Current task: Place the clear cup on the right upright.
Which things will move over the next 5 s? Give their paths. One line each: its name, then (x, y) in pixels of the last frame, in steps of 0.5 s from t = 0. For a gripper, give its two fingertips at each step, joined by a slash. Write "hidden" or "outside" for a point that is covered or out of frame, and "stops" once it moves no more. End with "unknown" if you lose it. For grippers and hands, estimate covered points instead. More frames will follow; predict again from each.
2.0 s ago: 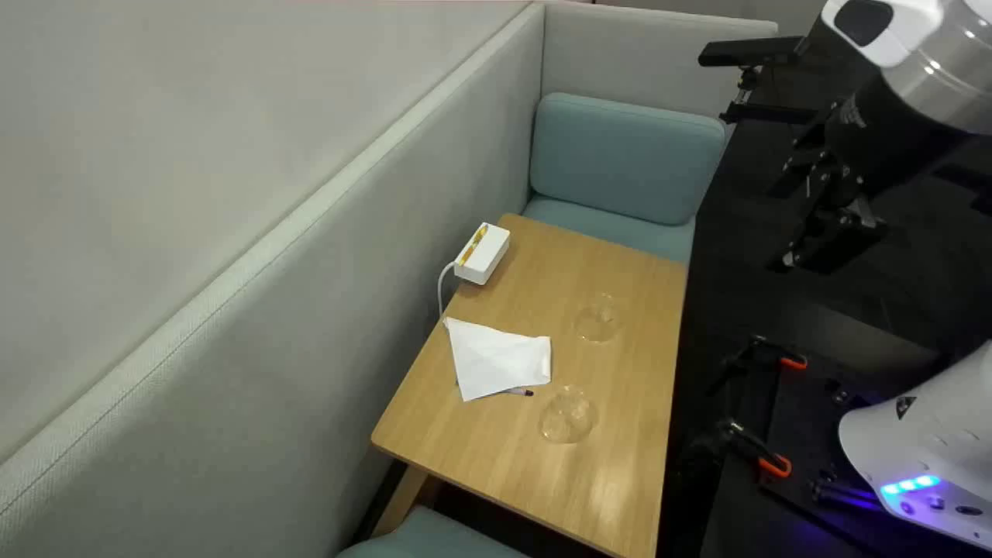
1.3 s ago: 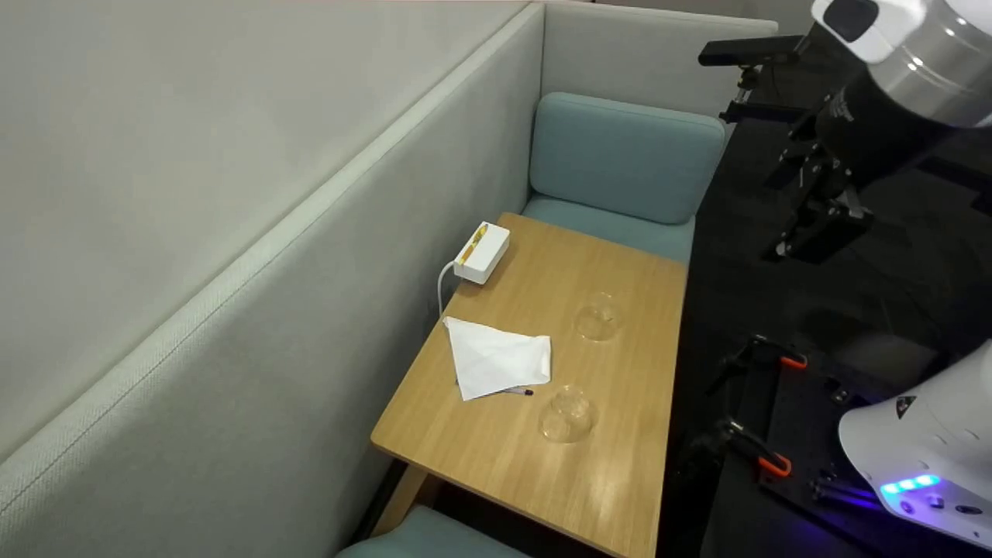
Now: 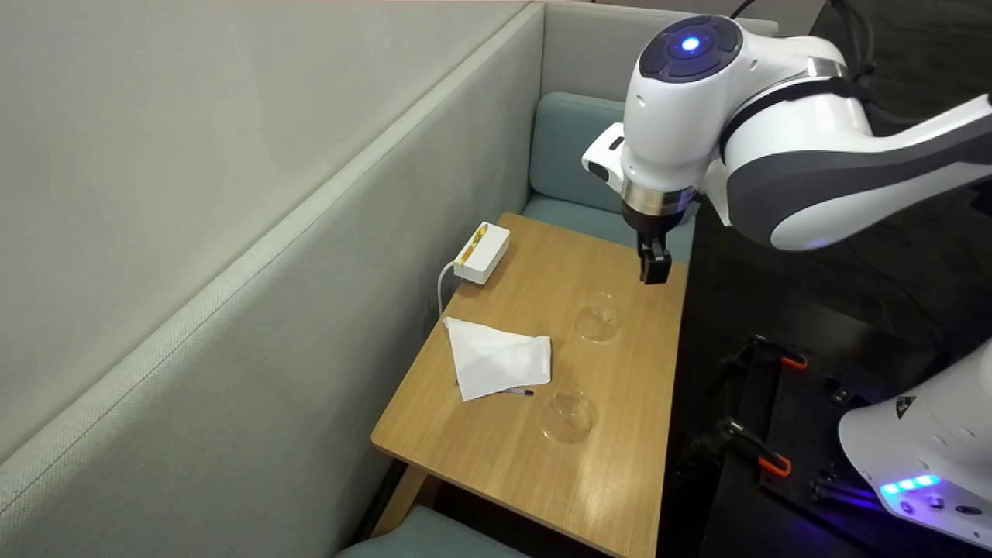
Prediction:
gripper: (635, 227)/(645, 276) (614, 262)/(640, 308) (600, 276)/(637, 309) (599, 275)/(636, 306) (593, 299)/(633, 323) (590, 302)/(630, 322) (587, 298)/(625, 318) (582, 297)/(620, 318) (587, 298)/(611, 311) (580, 296)/(604, 305) (572, 306)/(597, 307)

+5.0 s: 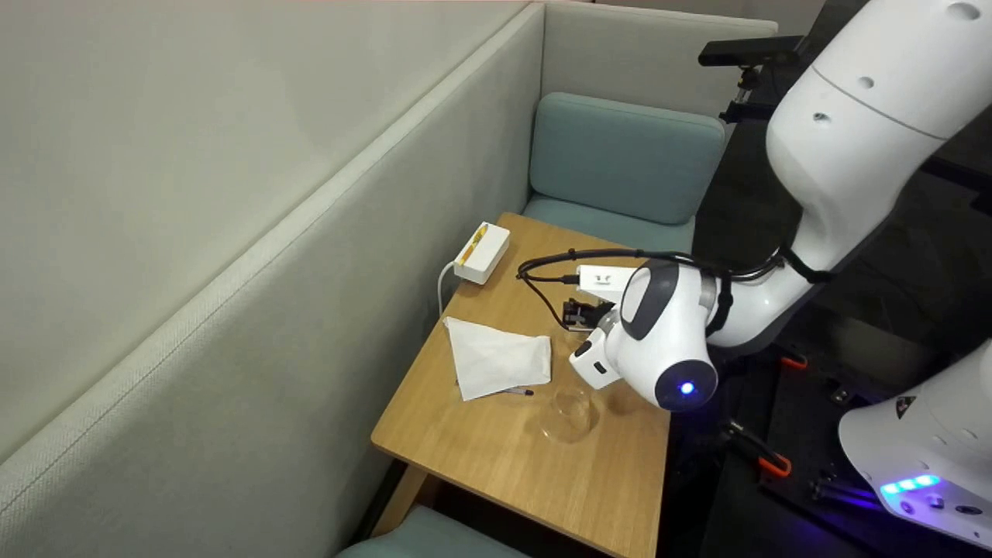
gripper: (572, 306)/(597, 307) (574, 309)/(599, 309) (565, 301)/(589, 295) (565, 302)/(586, 292) (573, 311)/(593, 299) (579, 316)/(601, 304) (569, 314)/(604, 293) (566, 313)/(601, 292) (563, 288)/(607, 277) (579, 265)/(628, 271) (587, 273)/(634, 290)

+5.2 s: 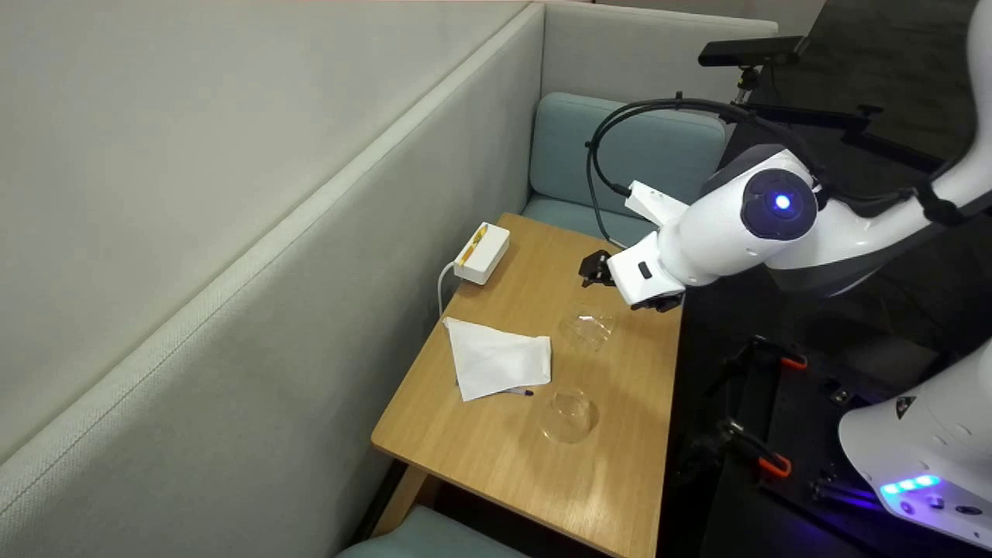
clear plastic cup: (587, 329) (586, 329) (584, 330) (584, 331) (593, 333) (602, 329) (604, 319) (608, 330) (618, 352) stops
gripper: (585, 284)/(630, 304) (585, 299)/(625, 325) (575, 307)/(608, 334) (571, 314)/(591, 334) (575, 322)/(578, 326) (576, 321)/(577, 322) (579, 302)/(580, 303) (585, 339)/(586, 339) (586, 351)/(601, 363) (580, 319)/(616, 344) (590, 301)/(631, 327)

